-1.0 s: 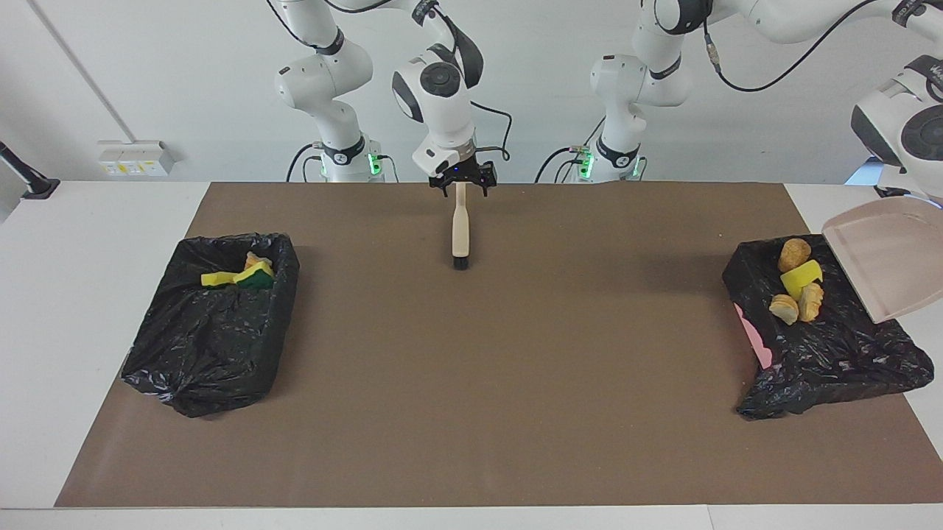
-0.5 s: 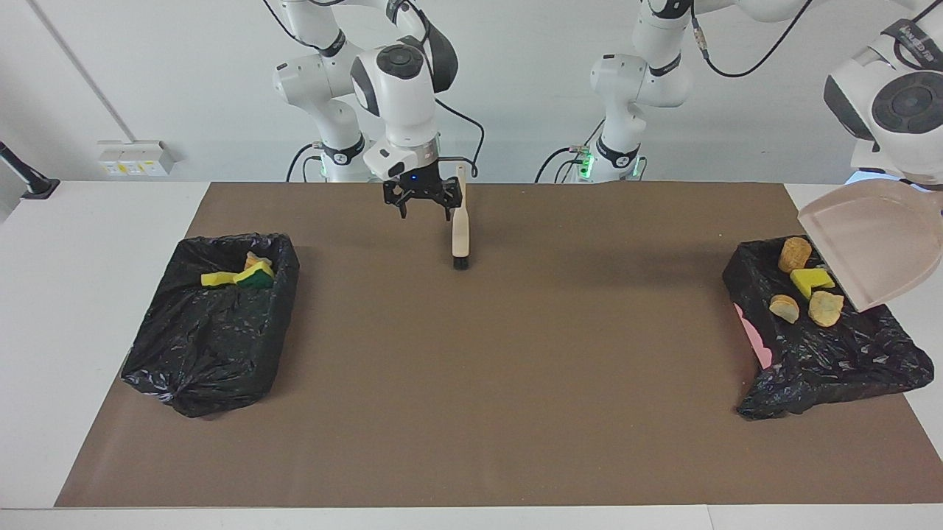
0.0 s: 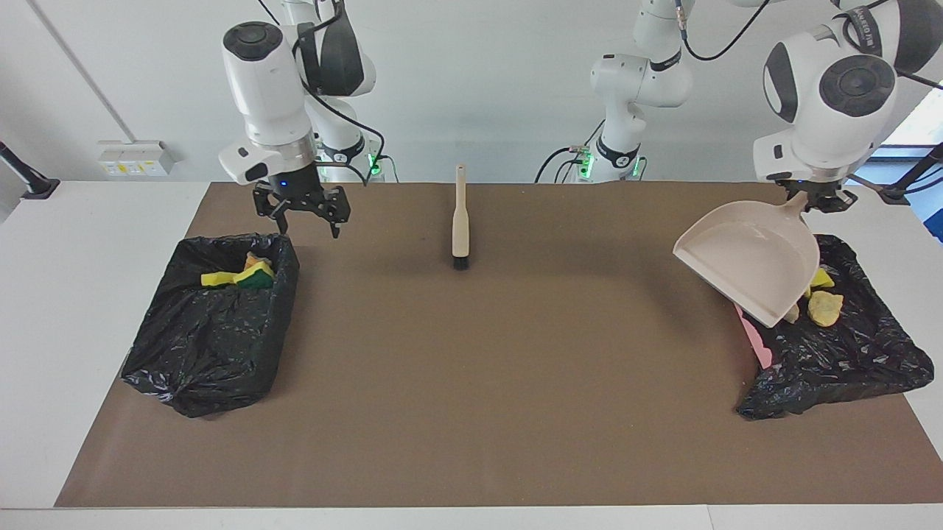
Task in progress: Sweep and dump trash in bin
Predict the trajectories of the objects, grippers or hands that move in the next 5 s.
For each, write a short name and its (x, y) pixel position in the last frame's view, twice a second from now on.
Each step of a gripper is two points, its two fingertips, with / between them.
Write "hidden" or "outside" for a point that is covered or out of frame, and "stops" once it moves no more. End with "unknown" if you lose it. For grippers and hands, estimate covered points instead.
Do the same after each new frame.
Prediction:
beige dustpan: (751, 256) (663, 280) (561, 307) (506, 332) (468, 360) (470, 370) stops
robot's left gripper: (793, 198)/(809, 207) (673, 223)/(689, 227) (548, 258)/(563, 260) (496, 279)/(511, 280) (455, 309)/(469, 310) (460, 317)/(474, 317) (462, 318)/(481, 319) (489, 310)/(532, 308) (599, 258)/(649, 257) (692, 172)/(746, 176) (726, 173)/(779, 178)
robot's right gripper: (286, 231)/(334, 234) (221, 179)/(273, 185) (202, 153)/(255, 158) stops

